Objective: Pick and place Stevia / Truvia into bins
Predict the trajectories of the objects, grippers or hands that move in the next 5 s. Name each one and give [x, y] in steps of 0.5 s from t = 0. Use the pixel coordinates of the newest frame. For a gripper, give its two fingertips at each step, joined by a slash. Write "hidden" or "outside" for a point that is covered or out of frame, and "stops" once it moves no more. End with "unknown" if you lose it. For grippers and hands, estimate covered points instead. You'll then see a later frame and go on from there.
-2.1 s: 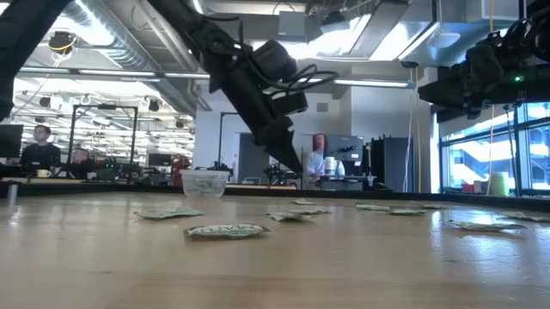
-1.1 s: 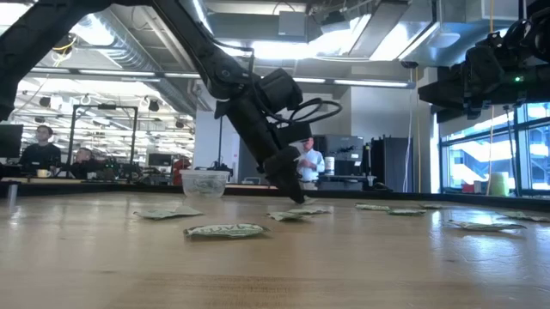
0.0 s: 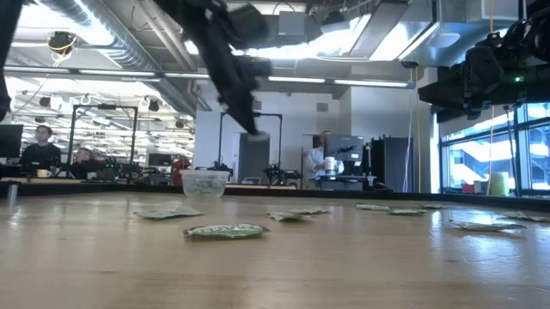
green and white sweetener packet: [259, 136] [218, 145] [209, 177] [206, 182] stops
green and white sweetener packet: [168, 213] [168, 213] [168, 213] [168, 213] [168, 213] [168, 213] [168, 213] [168, 213] [173, 212] [205, 140] [203, 162]
robot's left gripper: [253, 134]/[253, 134] [213, 142]/[214, 142] [207, 173]/[207, 174] [204, 171]/[207, 171] [232, 120]/[230, 117] [216, 136]/[208, 133] [194, 191]/[187, 190] [181, 216]/[174, 216] [172, 214]/[172, 214] [205, 130]/[205, 130] [214, 134]/[214, 134]

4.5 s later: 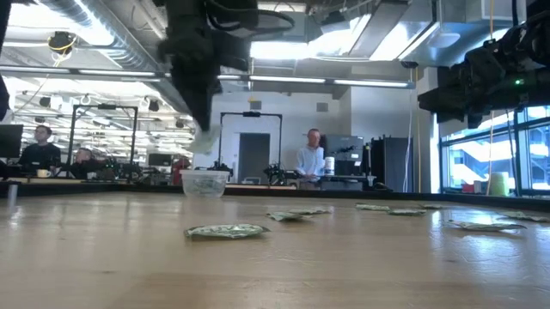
green and white sweetener packet: [205, 140] [203, 162] [201, 181] stops
robot's left gripper: [205, 130]/[205, 130] [214, 134]/[214, 134] [200, 173]/[200, 173] [198, 169]/[200, 169] [219, 128]/[221, 127] [245, 120]/[244, 117] [254, 122]/[252, 119] [256, 90]/[253, 86] stops
robot's right gripper: [418, 99]/[420, 105] [418, 99]/[420, 105] [418, 99]/[420, 105] [418, 99]/[420, 105] [418, 99]/[420, 105] [418, 98]/[419, 104] [417, 100]/[417, 106] [417, 129]/[421, 135] [433, 183]/[442, 187] [435, 206]/[444, 208] [443, 211]/[445, 211]

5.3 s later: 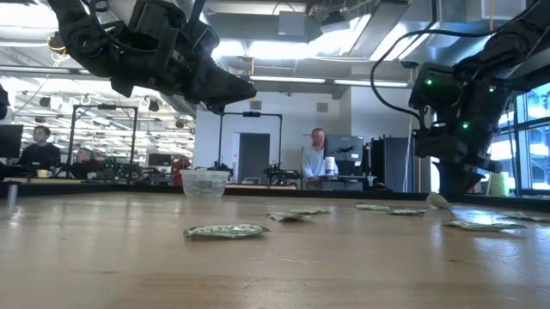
green and white sweetener packet: [438, 201] [380, 156] [332, 113] [297, 91] [285, 90] [284, 91] [281, 88] [279, 88] [273, 95] [234, 127] [214, 158]
robot's left gripper: [256, 93]/[253, 89] [265, 91]/[265, 84] [281, 68]/[282, 60] [275, 91]/[277, 86] [275, 90]/[277, 84] [271, 97]/[278, 83] [273, 94]/[279, 80] [274, 89]/[278, 81] [274, 89]/[275, 89] [234, 122]/[234, 122] [212, 154]/[212, 154]
robot's right gripper: [441, 206]/[441, 206] [374, 151]/[374, 151] [324, 92]/[324, 92] [297, 93]/[297, 93] [288, 91]/[288, 91] [289, 92]/[289, 92] [285, 87]/[285, 87] [282, 85]/[282, 85] [288, 85]/[290, 81] [353, 96]/[356, 93] [367, 103]/[371, 102]

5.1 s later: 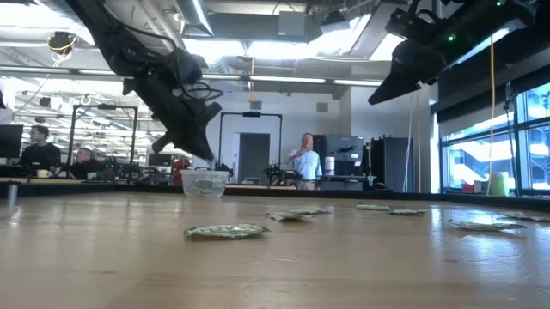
green and white sweetener packet: [211, 164] [209, 176] [206, 181] stops
green and white sweetener packet: [373, 207] [373, 207] [373, 207] [373, 207] [373, 207] [373, 207] [373, 207] [347, 173] [316, 131] [295, 103] [292, 100]
robot's left gripper: [211, 159]/[211, 159] [209, 166]/[210, 166] [206, 156]/[210, 155] [236, 119]/[238, 114] [245, 71]/[244, 64] [240, 69]/[239, 63] [240, 69]/[239, 63] [240, 71]/[238, 65] [242, 85]/[242, 76] [267, 100]/[270, 87] [282, 106]/[287, 92]
robot's right gripper: [369, 103]/[373, 102] [369, 104]/[373, 103] [371, 107]/[375, 105] [373, 108]/[373, 109] [366, 125]/[369, 131] [378, 185]/[381, 186] [384, 212]/[385, 211] [385, 213]/[385, 213] [344, 157]/[344, 157] [303, 103]/[303, 103] [303, 102]/[303, 102]

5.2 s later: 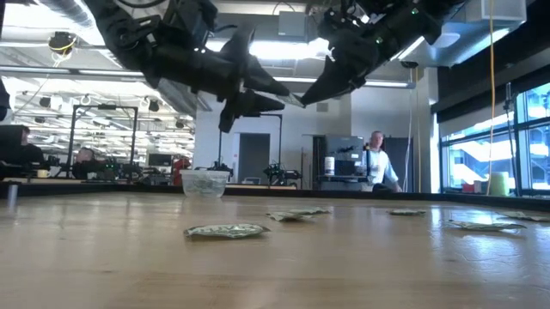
green and white sweetener packet: [291, 100] [290, 104] [261, 135] [231, 153] [209, 165] [203, 175] stops
green and white sweetener packet: [407, 212] [407, 212] [407, 212] [407, 212] [407, 212] [407, 212] [407, 212] [407, 212] [407, 212] [406, 211] [389, 194]
robot's left gripper: [285, 105]/[289, 94] [285, 99]/[285, 99] [261, 131]/[261, 131] [232, 145]/[232, 145] [203, 165]/[203, 165] [197, 169]/[198, 168] [198, 137]/[203, 135] [214, 98]/[217, 92] [216, 62]/[215, 54] [216, 61]/[215, 53] [216, 66]/[216, 58]
robot's right gripper: [303, 102]/[303, 102] [303, 102]/[303, 102] [343, 133]/[346, 132] [372, 166]/[374, 163] [367, 166]/[370, 162] [367, 166]/[370, 163] [369, 168]/[372, 166] [392, 173]/[388, 175] [411, 207]/[409, 206] [414, 216]/[413, 215] [397, 198]/[396, 198]

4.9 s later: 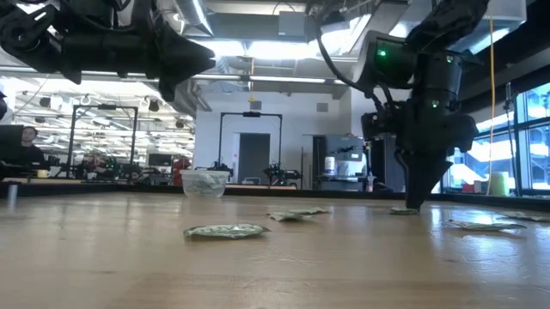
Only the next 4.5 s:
green and white sweetener packet: [405, 210] [325, 129] [292, 94] [287, 91] [262, 108] [225, 140] [214, 157] [210, 170] [206, 180] [207, 181]
robot's left gripper: [216, 63]/[215, 55] [226, 103]/[228, 90] [270, 99]/[274, 82] [283, 95]/[285, 82] [280, 91]/[280, 91] [227, 139]/[228, 138] [207, 155]/[208, 155] [205, 165]/[206, 164] [202, 156]/[205, 154] [212, 88]/[214, 85]
robot's right gripper: [410, 210]/[410, 210] [317, 119]/[317, 119] [297, 96]/[297, 96] [289, 88]/[289, 88] [302, 90]/[303, 88] [379, 123]/[379, 120] [383, 135]/[383, 131] [383, 135]/[382, 131] [393, 137]/[393, 133] [459, 170]/[459, 167]

